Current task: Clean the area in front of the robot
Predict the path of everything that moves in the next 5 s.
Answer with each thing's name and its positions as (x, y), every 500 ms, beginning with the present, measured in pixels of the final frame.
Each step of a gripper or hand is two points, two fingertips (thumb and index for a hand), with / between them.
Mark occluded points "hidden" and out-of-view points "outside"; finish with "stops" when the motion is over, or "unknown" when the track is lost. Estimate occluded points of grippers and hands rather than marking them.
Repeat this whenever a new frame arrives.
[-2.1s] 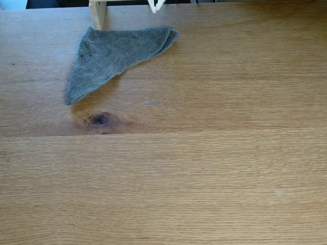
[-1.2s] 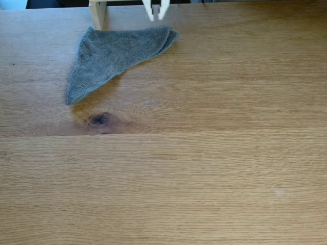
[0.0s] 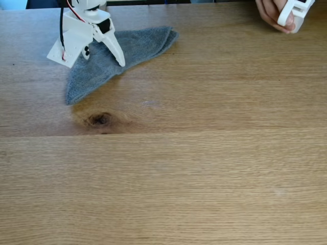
grey cloth: (110, 57) (109, 58) (107, 60) (123, 56) (185, 47) (203, 74) (158, 85) (145, 86) (164, 87) (156, 86) (155, 77)
white robot gripper: (86, 59)/(123, 66) (87, 61)/(113, 68) (89, 62)/(97, 66) (103, 48)/(114, 51) (173, 31)/(186, 30) (184, 71)/(198, 69) (131, 84)/(144, 88) (116, 85)/(129, 90) (136, 88)/(150, 90) (127, 85)/(141, 87) (128, 71)/(142, 72)
human hand: (289, 22)/(292, 29) (301, 27)/(297, 36) (306, 30)/(301, 39) outside outside outside (326, 41)/(326, 57) (326, 43)/(326, 60) (326, 46)/(326, 66) (326, 43)/(326, 61) outside

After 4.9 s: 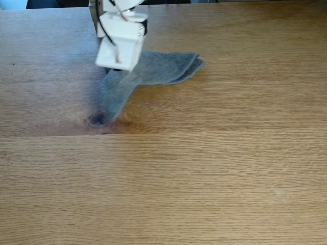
grey cloth: (140, 76) (215, 82) (187, 89) (135, 107) (152, 80) (143, 54) (96, 45) (89, 49) (93, 58) (94, 61) (94, 61)
white robot gripper: (111, 70)/(124, 72) (198, 77)/(212, 70) (164, 95)/(180, 91) (105, 112)/(120, 113) (131, 80)/(144, 80) (126, 44)/(139, 44) (74, 33)/(86, 36) (69, 35)/(85, 40) (77, 38)/(106, 45) outside outside
human hand: outside outside (326, 69)/(326, 89) (326, 48)/(326, 66) outside outside outside outside outside outside outside

